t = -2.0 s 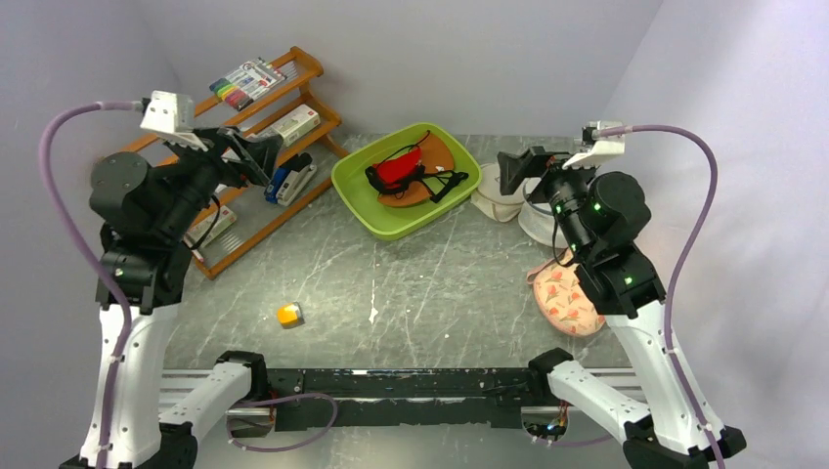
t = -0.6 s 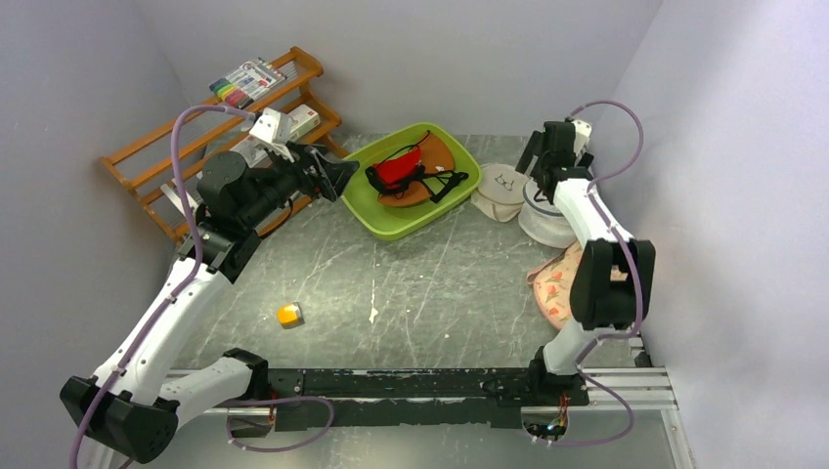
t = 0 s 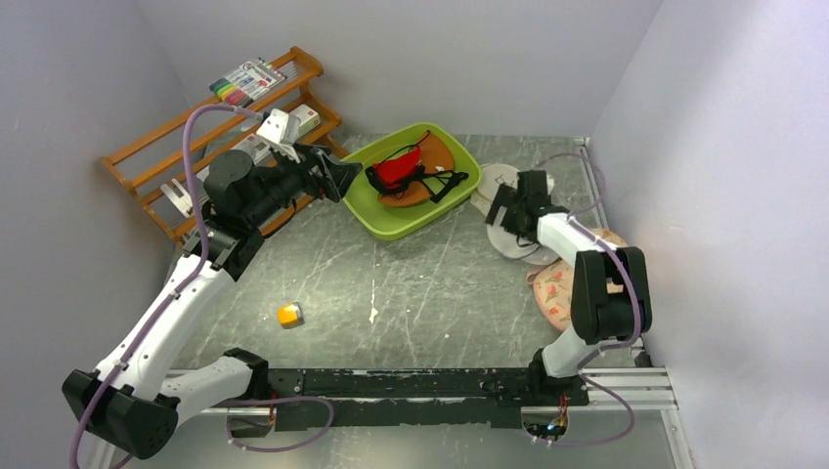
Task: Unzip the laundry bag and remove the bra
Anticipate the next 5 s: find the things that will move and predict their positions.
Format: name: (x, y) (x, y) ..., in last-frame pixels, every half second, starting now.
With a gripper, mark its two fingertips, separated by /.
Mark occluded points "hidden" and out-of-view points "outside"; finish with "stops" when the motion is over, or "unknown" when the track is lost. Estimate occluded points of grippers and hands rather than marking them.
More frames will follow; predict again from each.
white mesh laundry bag: (521, 233) (422, 276) (432, 252) (429, 251) (432, 250) (437, 251) (439, 252) (433, 256) (421, 268) stops
robot's left gripper: (331, 150)/(360, 164) (334, 152)/(363, 165) (331, 152)/(361, 164) (350, 162)/(378, 171) (399, 216)/(417, 219) (421, 238)/(433, 241) (430, 248)/(435, 250) (434, 248)/(434, 248) (413, 266)/(413, 266) (407, 268)/(408, 268) (373, 254)/(393, 259)
robot's right gripper: (489, 221)/(520, 234) (394, 287)/(425, 279) (393, 255)/(425, 244) (413, 228)/(449, 219) (450, 241)/(466, 239) (455, 237)/(464, 236) (449, 225)/(458, 224) (443, 225)/(461, 223) (447, 254)/(476, 251) (439, 284)/(449, 288) (442, 258)/(443, 258)

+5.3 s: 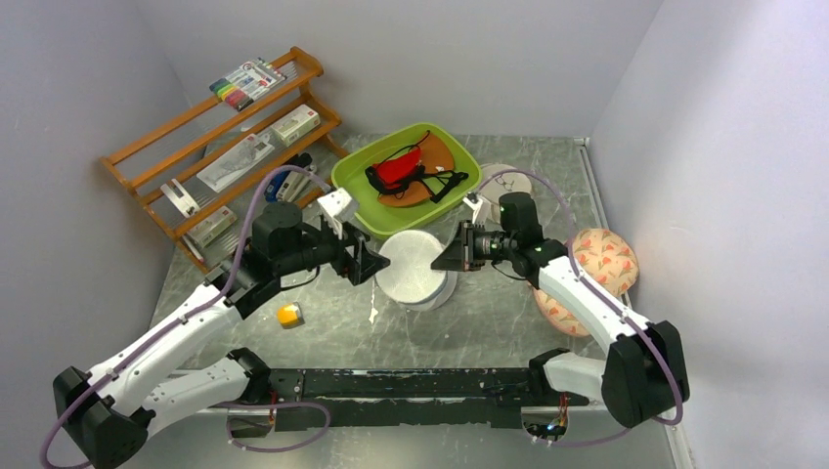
white mesh laundry bag: (417, 269) (413, 272) (412, 277) (412, 277) (417, 278) (420, 281) (420, 281) (420, 280) (419, 282) stops
robot's left gripper: (370, 238)/(389, 261) (395, 286)/(395, 323) (389, 291)/(389, 302) (392, 283)/(392, 283) (397, 260)/(397, 260) (401, 267)/(401, 267) (401, 267)/(401, 267) (401, 267)/(401, 267) (402, 265)/(402, 265) (401, 263)/(403, 271) (410, 247)/(422, 264)
robot's right gripper: (432, 265)/(433, 265) (430, 267)/(430, 267) (428, 270)/(429, 270) (438, 232)/(456, 230) (444, 241)/(466, 229) (411, 273)/(419, 266) (410, 268)/(414, 264) (413, 262)/(413, 262) (432, 249)/(433, 248) (443, 243)/(444, 243) (431, 253)/(431, 253)

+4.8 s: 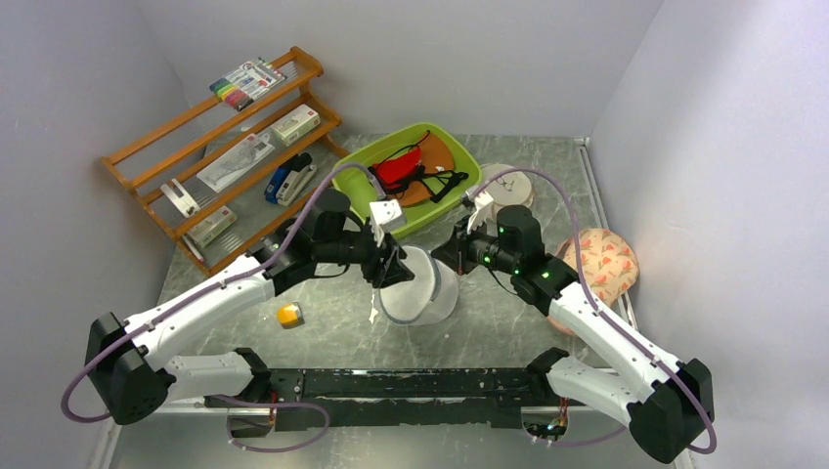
robot's left gripper: (406, 256)/(413, 276) (423, 265)/(438, 276) (425, 268)/(437, 274) (424, 268)/(445, 278) (426, 268)/(429, 270) (416, 269)/(416, 269) (405, 271)/(407, 274) (403, 263)/(416, 276) (418, 266)/(418, 266) (402, 258)/(402, 258) (395, 255)/(400, 260)

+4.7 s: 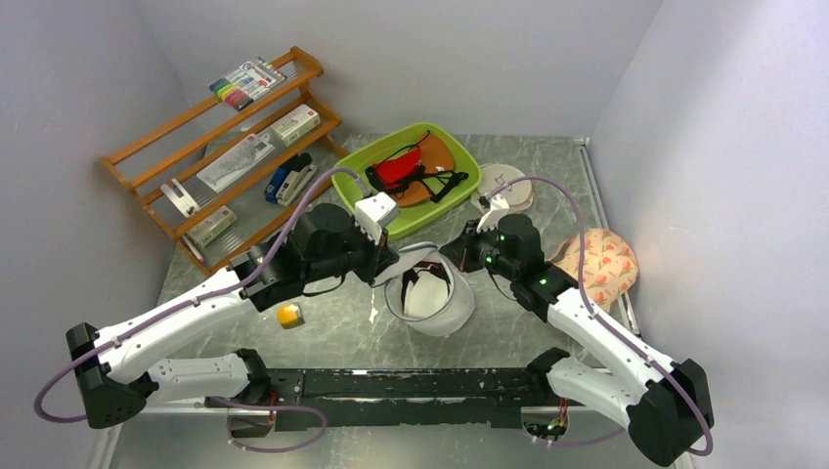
white mesh laundry bag: (426, 289) (423, 292) (419, 291) (404, 294) (399, 295) (403, 299) (404, 301) (398, 300) (389, 299) (382, 294) (376, 288)
white bra with black straps: (425, 293) (418, 292) (413, 296) (397, 298) (393, 299) (396, 292) (397, 287) (394, 294) (390, 304) (391, 296) (392, 287)
dark red bra: (427, 285) (420, 284) (417, 286) (404, 289) (400, 290) hidden hidden hidden (396, 297) (396, 289) (396, 281)
robot's left gripper: (398, 257)/(398, 257) (398, 257)/(410, 269) (413, 258)/(414, 260) (397, 263)/(397, 263) (398, 273)/(398, 273) (391, 258)/(400, 276) (408, 270)/(408, 271) (399, 275)/(399, 275) (388, 252)/(388, 252) (372, 238)/(372, 238) (345, 249)/(345, 249)
robot's right gripper: (442, 248)/(443, 248) (435, 255)/(435, 255) (432, 258)/(433, 257) (423, 254)/(423, 254) (419, 262)/(420, 262) (423, 264)/(423, 263) (423, 264)/(424, 263) (418, 262)/(418, 261) (421, 254)/(444, 244) (398, 298)/(431, 284) (427, 285)/(445, 279)

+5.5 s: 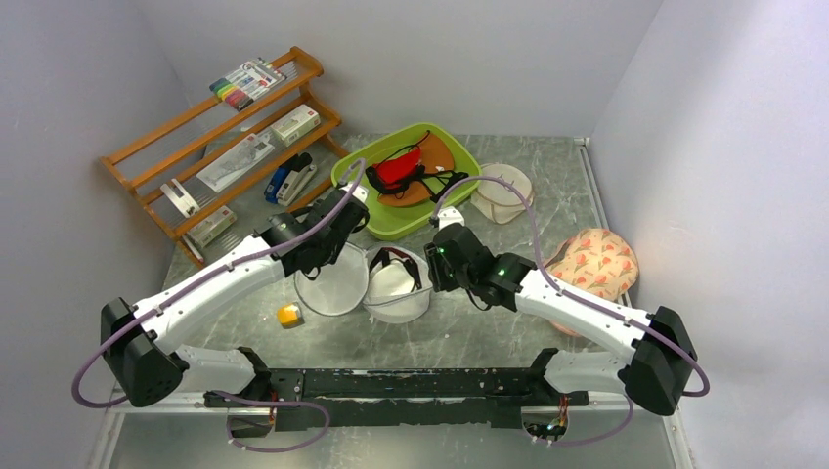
white bra with black straps: (392, 279) (392, 283) (392, 284) (392, 284) (392, 282) (392, 281) (393, 280) (391, 276) (384, 259) (383, 225) (382, 170)
robot's left gripper: (313, 236)/(327, 244) (341, 240)/(365, 253) (385, 266)/(396, 273) (381, 270)/(394, 279) (377, 268)/(393, 280) (378, 274)/(392, 284) (389, 283)/(389, 283) (390, 271)/(390, 271) (376, 232)/(376, 232) (371, 161)/(371, 161) (362, 85)/(362, 85)

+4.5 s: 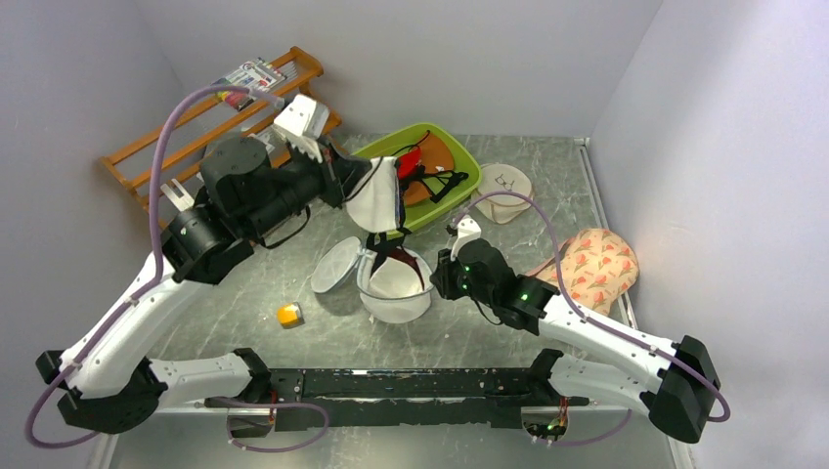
white bra with black straps: (383, 225) (382, 171) (399, 126) (408, 161) (399, 194) (395, 194) stops
robot's left gripper: (371, 162)/(371, 162) (362, 86)/(362, 86) (394, 50)/(394, 50) (389, 113)/(389, 113) (388, 200)/(388, 200) (365, 208)/(379, 209) (358, 240)/(370, 242) (392, 276)/(403, 283) (398, 269)/(414, 278) (397, 265)/(407, 270) (389, 254)/(405, 262)
robot's right gripper: (431, 277)/(437, 275) (431, 277)/(437, 276) (431, 278)/(436, 276) (431, 277)/(436, 275) (431, 278)/(436, 276) (431, 277)/(436, 275) (446, 287)/(452, 287) (433, 298)/(436, 297) (424, 305)/(426, 304) (424, 304)/(426, 303) (424, 297)/(426, 297)

